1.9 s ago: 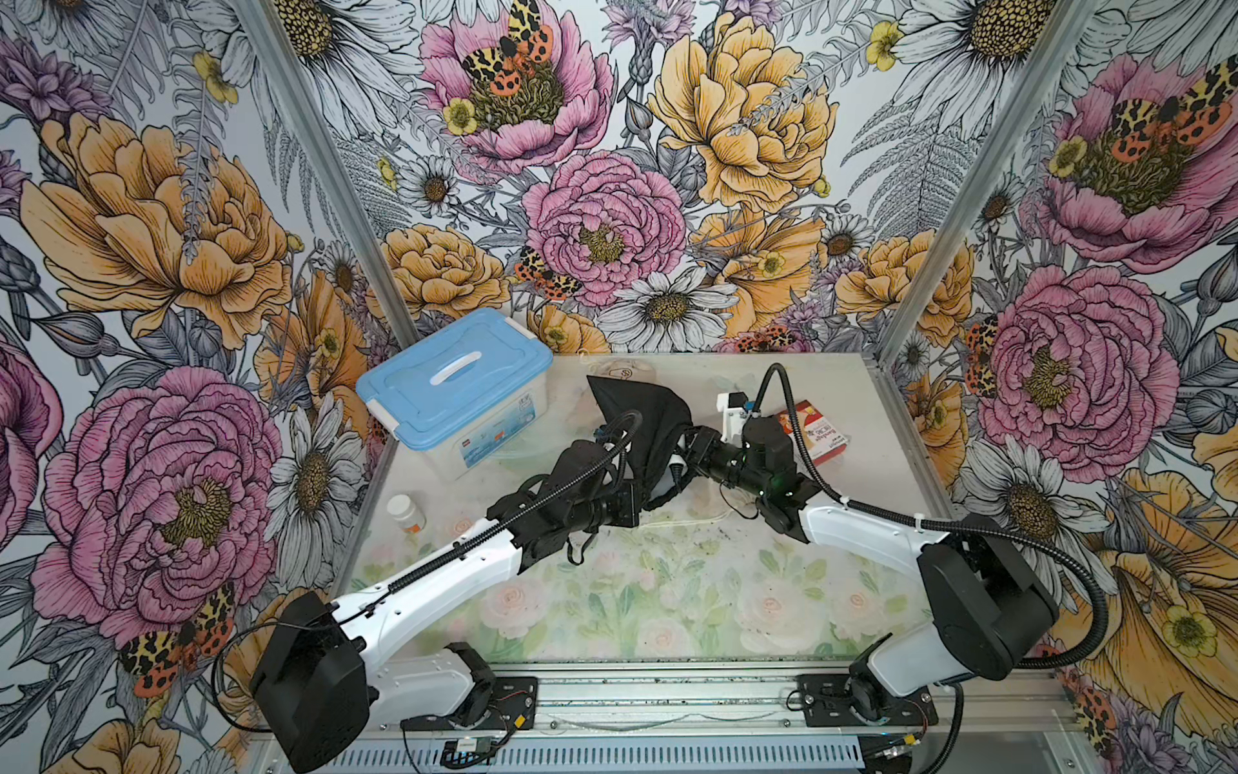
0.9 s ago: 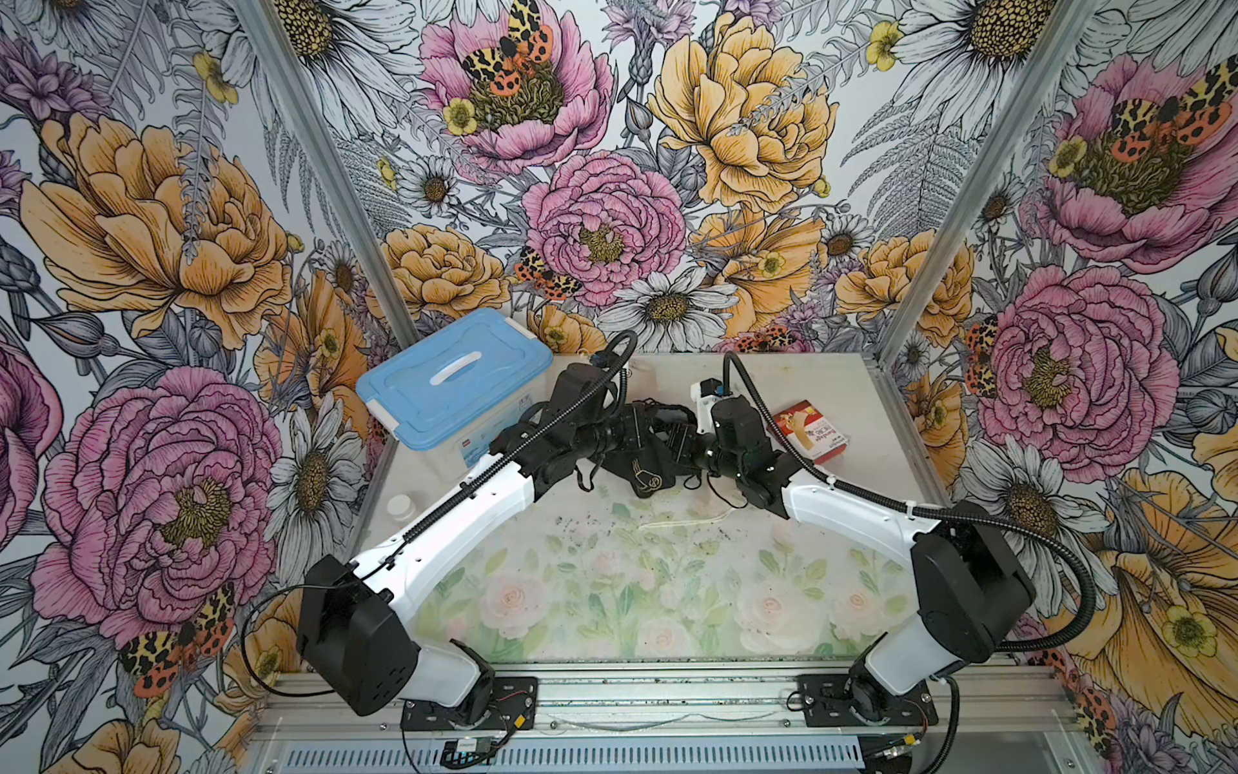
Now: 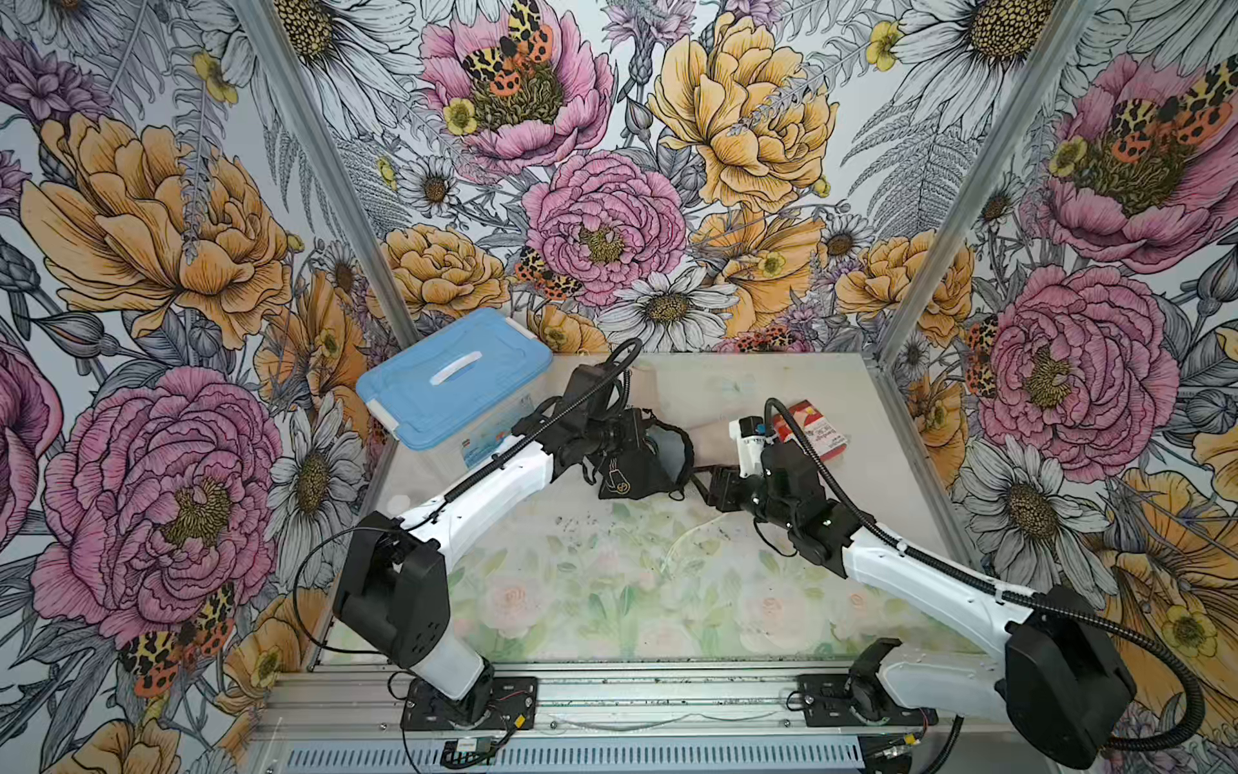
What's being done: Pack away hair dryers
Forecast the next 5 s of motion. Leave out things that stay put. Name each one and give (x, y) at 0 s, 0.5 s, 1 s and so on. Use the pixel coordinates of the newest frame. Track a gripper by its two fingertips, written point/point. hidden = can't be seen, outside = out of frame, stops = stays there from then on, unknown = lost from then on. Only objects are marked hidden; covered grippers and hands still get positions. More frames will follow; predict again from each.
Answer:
black drawstring bag: (642, 461) (658, 474) (658, 478) (660, 478) (662, 478) (662, 478) (657, 476) (651, 476) (642, 481) (634, 483) (631, 484)
left gripper: (654, 416)/(652, 426) (689, 416)/(689, 432) (681, 389)/(679, 404) (688, 413)/(679, 429) (694, 437)/(679, 453) (696, 440)/(684, 451) (683, 436)/(673, 445) (657, 430)/(649, 439) (612, 435)/(605, 449) (593, 442)/(587, 454) (588, 445)/(584, 453)
right gripper: (694, 470)/(700, 493) (712, 474)/(722, 501) (725, 472)/(735, 505) (751, 477)/(759, 510) (776, 482)/(783, 515) (776, 480)/(785, 515) (767, 483)/(778, 518) (747, 483)/(759, 517) (703, 484)/(714, 514) (684, 489)/(695, 518) (673, 511)/(689, 534)

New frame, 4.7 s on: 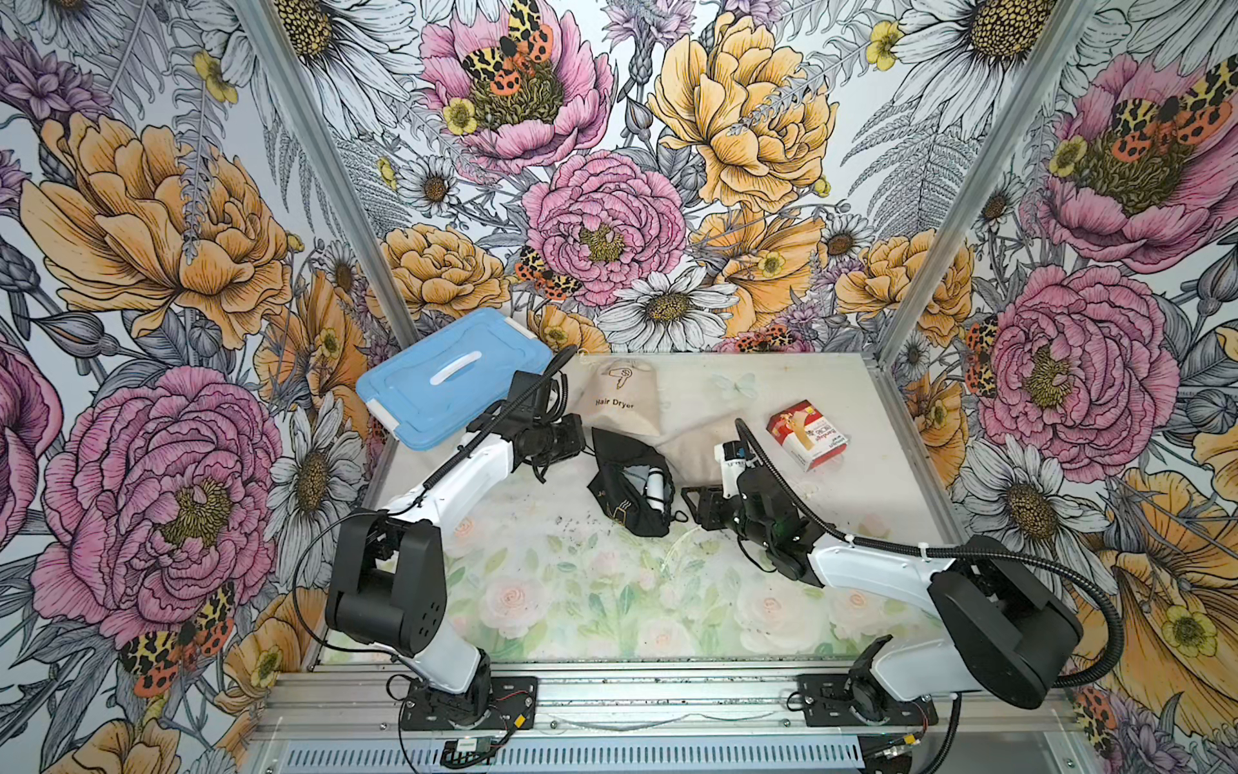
black drawstring bag: (631, 484) (631, 484) (629, 484) (626, 484) (624, 483) (621, 479) (623, 461) (631, 459) (640, 451) (650, 441) (660, 432)
left gripper: (590, 443)/(584, 453) (587, 444)/(583, 452) (585, 442)/(581, 450) (582, 439)/(578, 447) (582, 434)/(578, 441) (582, 415)/(578, 422) (587, 372)/(583, 380) (548, 352)/(544, 360) (559, 349)/(555, 359) (581, 348)/(576, 360) (603, 347)/(597, 362)
right gripper: (681, 490)/(693, 519) (673, 512)/(688, 536) (672, 515)/(684, 537) (667, 518)/(676, 534) (661, 512)/(666, 521) (667, 497)/(669, 505) (704, 470)/(706, 478) (742, 441)/(744, 449) (747, 422)/(750, 433) (748, 404)/(751, 418) (748, 385)/(752, 404)

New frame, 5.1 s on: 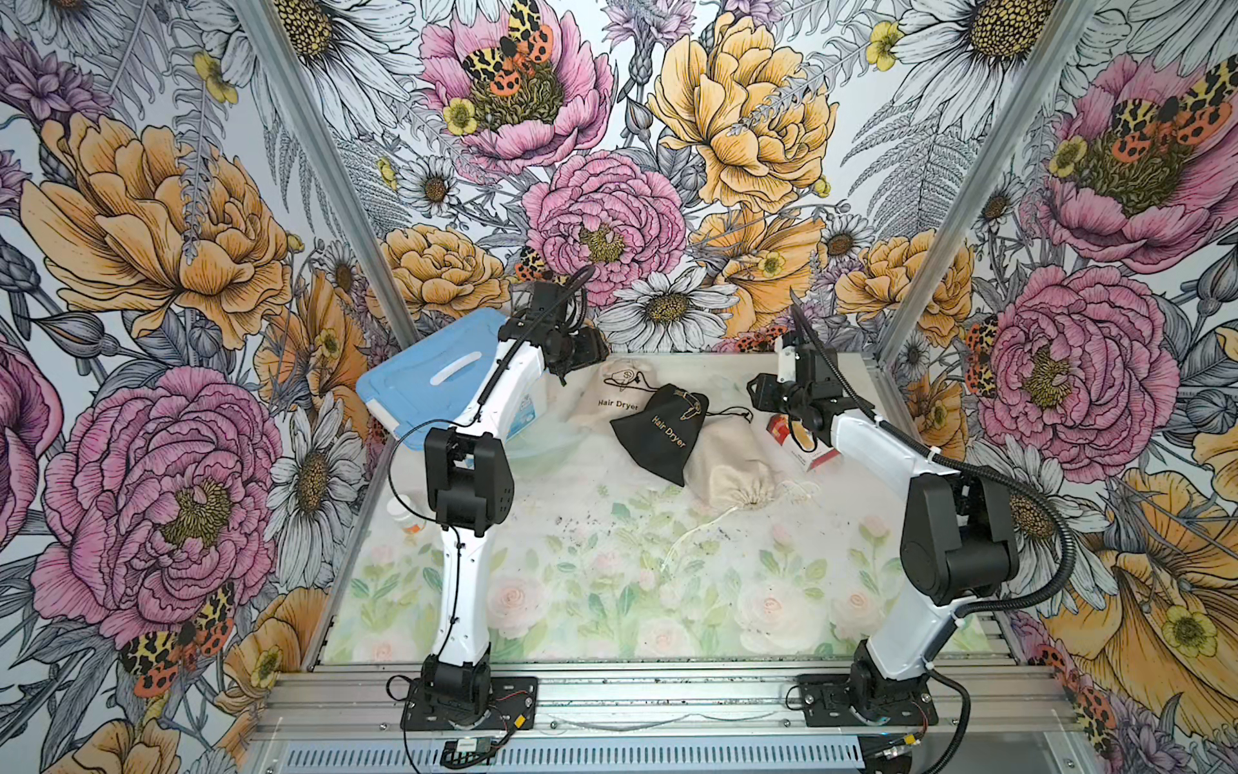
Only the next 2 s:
left gripper: (607, 346)/(602, 362) (615, 364)/(613, 395) (530, 451)/(511, 453) (518, 470)/(491, 468) (518, 470)/(491, 468)
right gripper: (749, 381)/(752, 401) (781, 393)/(785, 422) (822, 459)/(818, 484) (814, 461)/(809, 484) (800, 456)/(796, 482)

